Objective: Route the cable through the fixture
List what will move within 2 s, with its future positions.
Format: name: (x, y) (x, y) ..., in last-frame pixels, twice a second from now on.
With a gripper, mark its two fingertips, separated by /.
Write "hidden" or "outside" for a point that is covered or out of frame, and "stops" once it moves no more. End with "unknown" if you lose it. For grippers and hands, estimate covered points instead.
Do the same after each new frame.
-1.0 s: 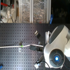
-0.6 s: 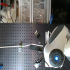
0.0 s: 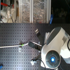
robot's right gripper: (43, 27)/(43, 26) (41, 27)/(41, 27) (39, 30)/(39, 29) (38, 29)/(38, 29) (37, 29)/(37, 28)

